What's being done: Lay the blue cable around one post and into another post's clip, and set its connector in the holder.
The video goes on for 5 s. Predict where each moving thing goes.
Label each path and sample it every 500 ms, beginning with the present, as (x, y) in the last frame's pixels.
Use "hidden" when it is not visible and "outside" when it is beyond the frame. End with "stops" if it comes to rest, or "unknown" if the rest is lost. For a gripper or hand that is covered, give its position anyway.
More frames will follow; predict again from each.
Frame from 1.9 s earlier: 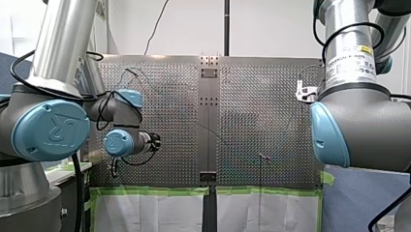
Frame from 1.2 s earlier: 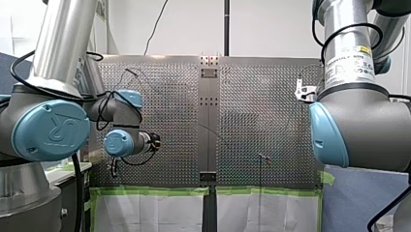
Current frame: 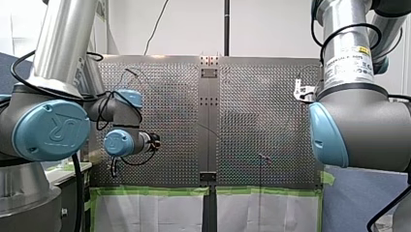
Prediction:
robot's left gripper: (157, 142) (157, 142) (157, 142) (157, 142) (157, 142) (157, 142) (157, 142) (157, 144) (158, 142) (165, 132) (163, 131)
robot's right gripper: (304, 98) (304, 98) (305, 98) (307, 98) (312, 98) (320, 102) (321, 92) (305, 81) (292, 95) (278, 110) (261, 117)

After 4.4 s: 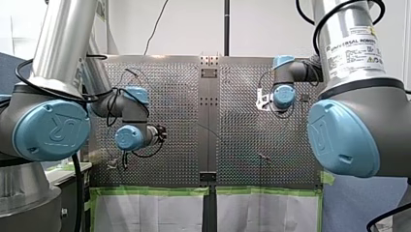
robot's left gripper: (163, 133) (164, 131) (162, 131) (157, 132) (153, 133) stops
robot's right gripper: (280, 107) (265, 117) (245, 119) (232, 129) (231, 130) (226, 141) stops

